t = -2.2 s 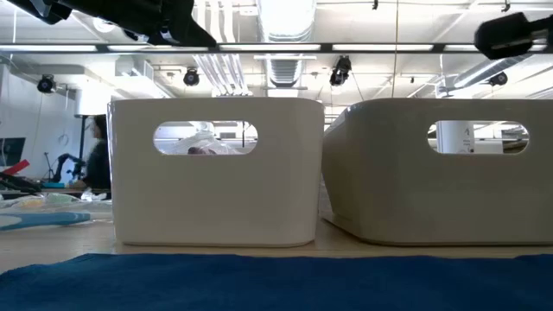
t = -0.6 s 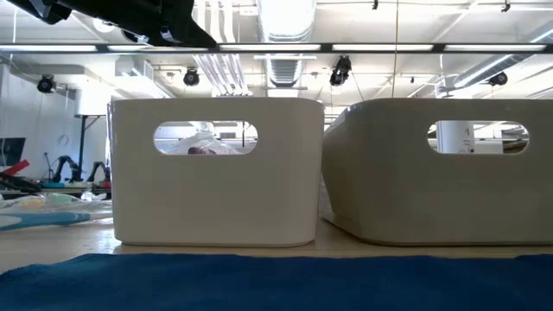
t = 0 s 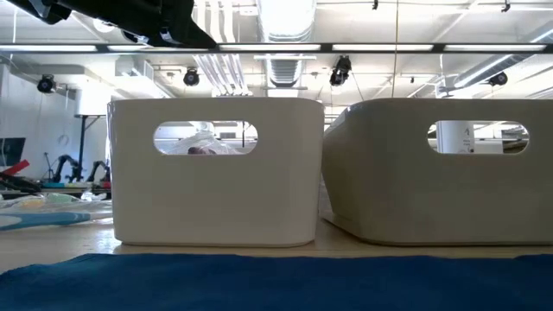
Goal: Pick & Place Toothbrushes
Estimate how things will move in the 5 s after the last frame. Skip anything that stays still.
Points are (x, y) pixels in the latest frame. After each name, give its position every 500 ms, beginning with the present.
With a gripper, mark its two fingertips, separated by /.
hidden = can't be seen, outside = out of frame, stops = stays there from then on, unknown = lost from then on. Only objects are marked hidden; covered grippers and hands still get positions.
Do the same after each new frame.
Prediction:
robot's left gripper: (202, 42)/(214, 44) (202, 42)/(214, 44) (202, 43)/(214, 45) (202, 43)/(214, 45) (202, 44)/(214, 45) (202, 44)/(214, 45) (208, 43)/(219, 42) (229, 40)/(231, 28) (269, 8)/outside outside outside

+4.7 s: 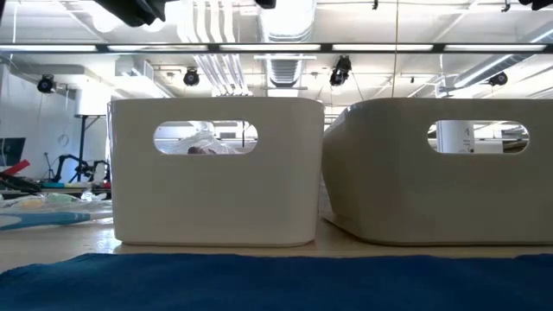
white toothbrush in clear wrapper: hidden hidden hidden hidden hidden hidden (309, 16) (276, 44) (256, 78) (259, 79) hidden
robot's left gripper: outside outside outside outside outside outside outside (261, 65)/(263, 65) (242, 103)/(244, 102) (242, 87)/(245, 86) (228, 133)/(231, 133)
robot's right gripper: outside outside outside outside outside outside outside (399, 53)/(409, 51) (417, 55)/(429, 55) (424, 60)/(434, 60) (425, 64)/(431, 64)

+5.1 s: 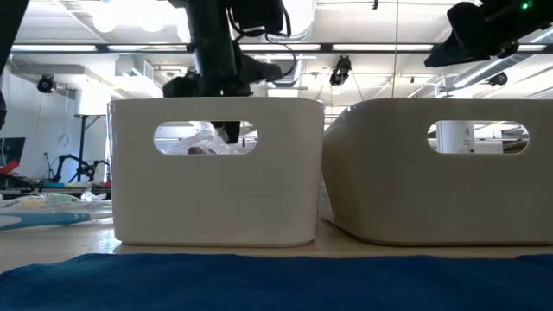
robot's left gripper: (228, 140)/(231, 140) (233, 151)/(237, 151) (231, 164)/(235, 164) (228, 175)/(232, 175) (226, 194)/(231, 193) (225, 193)/(237, 191) (243, 175)/(258, 169) (238, 133)/(251, 127) (258, 128)/(270, 121) (258, 160)/(270, 153) (247, 166)/(260, 161)

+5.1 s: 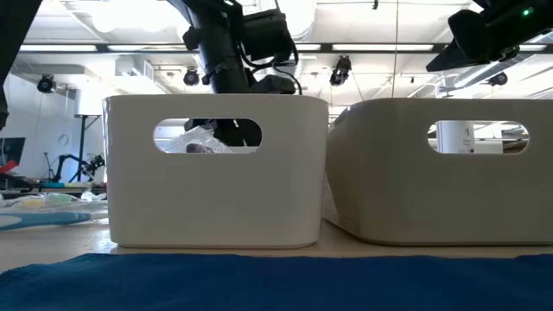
robot's left gripper: (244, 167)/(256, 162) (252, 153)/(264, 148) (238, 155)/(251, 152) (232, 164)/(245, 161) (236, 171)/(255, 164) (237, 178)/(252, 173) (249, 174)/(254, 172) (251, 171)/(254, 170) (235, 174)/(237, 174) (234, 174)/(236, 174) (211, 142)/(209, 143)

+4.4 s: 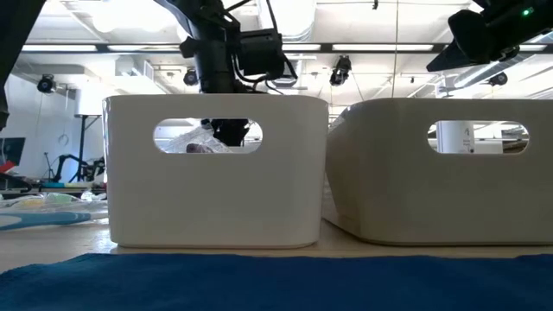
robot's left gripper: (232, 176)/(233, 176) (218, 152)/(216, 151) (238, 142)/(239, 139) (233, 168)/(235, 166) (233, 176)/(235, 175) (233, 175)/(233, 175) (245, 160)/(246, 160) (251, 140)/(251, 140) (250, 148)/(250, 148) (249, 153)/(249, 153) (243, 174)/(243, 174)

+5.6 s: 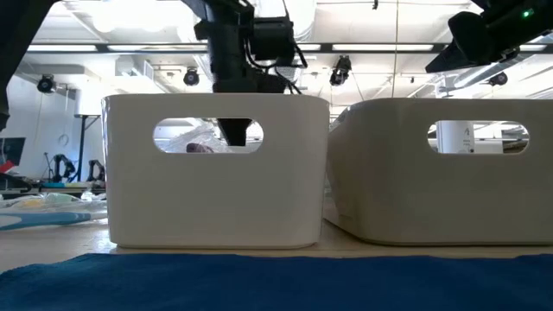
robot's left gripper: (237, 158)/(237, 157) (220, 150)/(222, 154) (205, 152)/(211, 156) (169, 174)/(176, 179) (168, 178)/(176, 182) (172, 182)/(181, 183) (164, 182)/(171, 182) (159, 180)/(166, 179) (161, 173)/(168, 171) (161, 172)/(168, 170) (169, 172)/(176, 167)
robot's right gripper: (426, 70)/(432, 69) (424, 95)/(426, 95) (411, 136)/(411, 136) (416, 177)/(416, 177) (400, 180)/(400, 180) (387, 173)/(388, 173) (396, 179)/(396, 179) (350, 125)/(350, 125) (303, 129)/(303, 129) (286, 159)/(286, 159) (284, 159)/(284, 159)

